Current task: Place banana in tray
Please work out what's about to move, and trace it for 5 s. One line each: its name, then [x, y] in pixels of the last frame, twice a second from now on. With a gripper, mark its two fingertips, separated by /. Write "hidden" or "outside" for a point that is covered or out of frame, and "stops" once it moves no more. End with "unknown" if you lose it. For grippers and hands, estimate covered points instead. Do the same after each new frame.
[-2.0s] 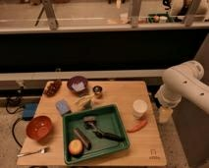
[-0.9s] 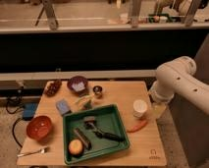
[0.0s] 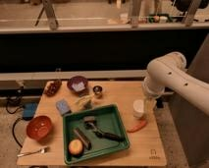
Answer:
robot's right gripper: [146, 112]/[140, 89] [143, 110]/[136, 87] [137, 106]/[131, 84] [132, 103]/[124, 82] [126, 102]/[118, 81] [121, 100]/[112, 80] [117, 99]/[107, 79] [110, 97]/[99, 78] [104, 96]/[91, 79] [101, 96]/[87, 80] [98, 96]/[84, 81]

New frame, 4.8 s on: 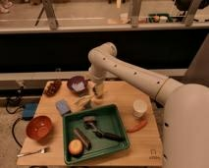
peeled yellow banana: [85, 100] [85, 100] [85, 100] [86, 100] [86, 100] [86, 99] [87, 99] [88, 101] [91, 104] [94, 108] [97, 111]
robot's right gripper: [99, 95]/[85, 80] [96, 97]/[83, 82] [96, 100]/[83, 86] [96, 103]/[83, 89] [93, 100]/[85, 92] [90, 95]/[89, 94] [92, 94]/[90, 92] [99, 95]/[98, 94] [108, 98]/[107, 97] [112, 100]/[111, 99] [114, 104]/[113, 103]

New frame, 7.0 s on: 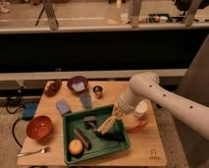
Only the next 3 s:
peeled yellow banana: [107, 125] [105, 127] [105, 126] [107, 125] [111, 123] [112, 123] [110, 124]
robot's right gripper: [115, 117]/[114, 116] [113, 119]/[112, 118] [111, 118]/[110, 117] [110, 115]/[109, 115] [114, 113]/[113, 113] [118, 114]/[106, 113] [121, 115]/[99, 113]

